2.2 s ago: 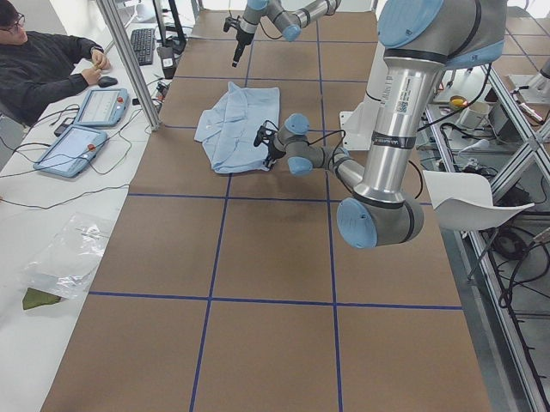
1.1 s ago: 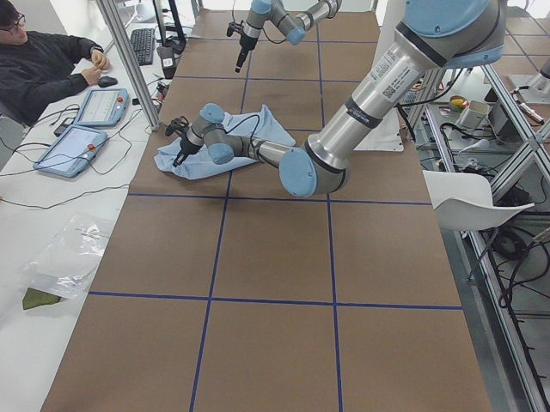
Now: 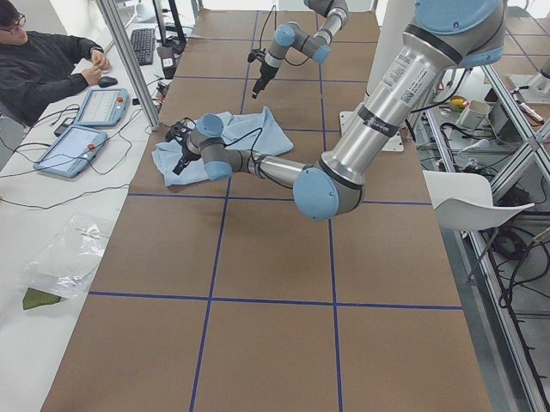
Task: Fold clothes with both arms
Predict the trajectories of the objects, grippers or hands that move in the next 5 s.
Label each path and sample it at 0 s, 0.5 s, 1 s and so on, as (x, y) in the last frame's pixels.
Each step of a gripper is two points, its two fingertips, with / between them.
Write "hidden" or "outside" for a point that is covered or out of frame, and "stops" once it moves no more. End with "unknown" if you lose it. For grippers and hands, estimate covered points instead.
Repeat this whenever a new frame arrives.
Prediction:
robot's right gripper: (252, 96)/(259, 89) (265, 108)/(271, 99) (269, 111)/(269, 99) (269, 113)/(261, 100) (266, 118)/(259, 107) (261, 114)/(261, 114) (262, 111)/(262, 111) (272, 107)/(272, 106) (275, 112)/(276, 107) (267, 113)/(271, 105) (268, 114)/(277, 108)

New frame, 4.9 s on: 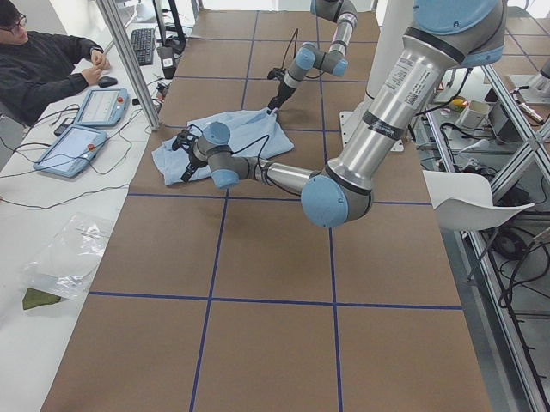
light blue shirt: (223, 143) (223, 143) (223, 143) (223, 143) (223, 143) (234, 141) (245, 139) stops
robot's left gripper: (185, 179)/(196, 163) (185, 179)/(196, 163) (185, 179)/(196, 163) (186, 181)/(197, 165) (186, 181)/(197, 164) (198, 173)/(207, 156) (203, 172)/(212, 155) stops
robot's right gripper: (268, 114)/(276, 108) (269, 118)/(278, 113) (267, 121)/(276, 116) (268, 121)/(273, 119) (269, 120)/(269, 120) (268, 117)/(269, 117) (289, 114)/(289, 114) (298, 113)/(298, 112) (292, 103)/(297, 97) (279, 99)/(282, 87) (264, 115)/(266, 100)

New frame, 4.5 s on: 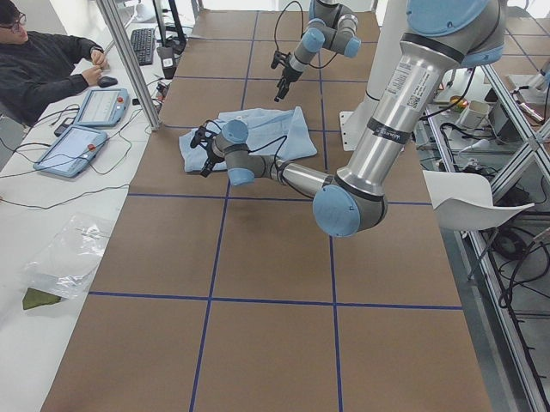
robot's left gripper: (203, 173)/(213, 155) (203, 173)/(213, 156) (203, 173)/(213, 155) (203, 172)/(213, 155) (203, 172)/(213, 155) (204, 172)/(213, 155) (204, 173)/(213, 155) (204, 173)/(213, 156) (209, 164)/(218, 146) (252, 154)/(258, 133) (285, 156)/(285, 136)
robot's right gripper: (278, 100)/(281, 87) (264, 116)/(265, 101) (257, 124)/(258, 107) (249, 125)/(249, 108) (246, 124)/(247, 107) (238, 116)/(238, 98) (228, 99)/(228, 82) (227, 109)/(229, 93) (235, 116)/(238, 101) (251, 93)/(253, 83) (256, 84)/(260, 76)

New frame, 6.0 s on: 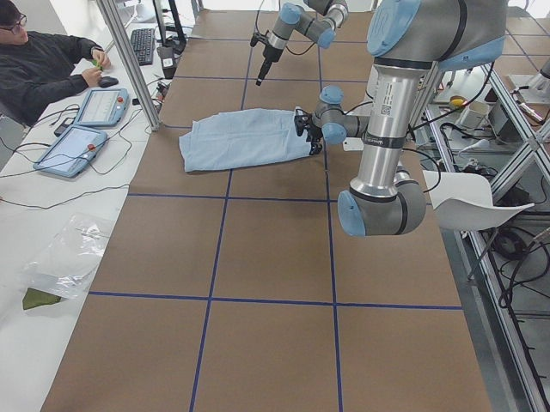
robot's left gripper: (311, 155)/(308, 142) (310, 156)/(308, 145) (310, 153)/(309, 149) (309, 150)/(309, 150) (308, 144)/(308, 144) (308, 143)/(308, 143) (308, 143)/(308, 142) (308, 142)/(308, 142) (308, 142)/(308, 142) (309, 141)/(309, 141) (311, 125)/(311, 125)
robot's right gripper: (258, 86)/(261, 78) (258, 86)/(262, 78) (259, 87)/(262, 78) (263, 89)/(269, 82) (281, 103)/(290, 97) (295, 111)/(305, 106) (294, 117)/(305, 111) (293, 121)/(303, 115) (293, 122)/(298, 120) (293, 121)/(293, 121) (292, 106)/(292, 106)

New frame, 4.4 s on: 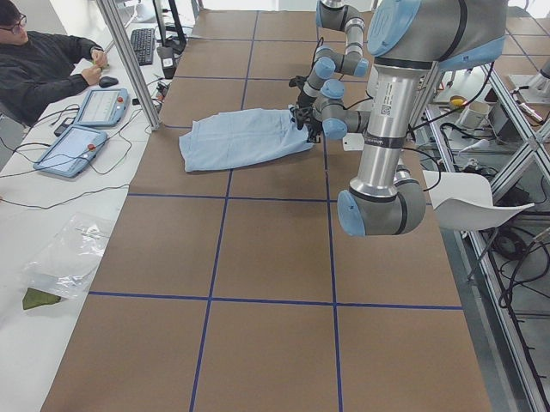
light blue shirt: (247, 138) (247, 137) (267, 131) (274, 130) (268, 134) (265, 137) stops
robot's left gripper: (309, 142)/(309, 142) (310, 130)/(310, 130) (319, 101)/(319, 101) (318, 97)/(318, 96) (280, 113)/(280, 113) (250, 137)/(250, 137) (243, 153)/(243, 151) (239, 153)/(242, 139) (237, 160)/(246, 143) (221, 196)/(240, 181) (214, 252)/(238, 235)
robot's right gripper: (294, 121)/(294, 121) (291, 111)/(291, 111) (307, 84)/(307, 84) (307, 80)/(308, 80) (278, 90)/(278, 90) (247, 109)/(247, 109) (235, 114)/(239, 111) (227, 108)/(237, 100) (225, 86)/(232, 76) (226, 43)/(227, 32) (248, 7)/outside

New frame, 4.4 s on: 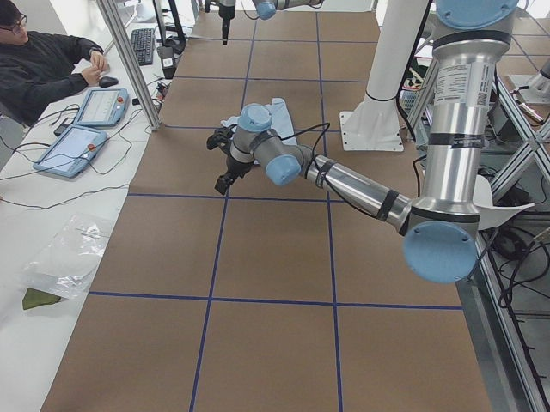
robot's left gripper: (224, 187)/(241, 172) (214, 239)/(238, 223) (224, 306)/(247, 283) (241, 337)/(251, 301) (249, 307)/(257, 276) (264, 303)/(272, 273) stops
robot's right gripper: (225, 52)/(227, 41) (242, 12)/(240, 4) (270, 7)/outside (273, 7)/(272, 1) stops

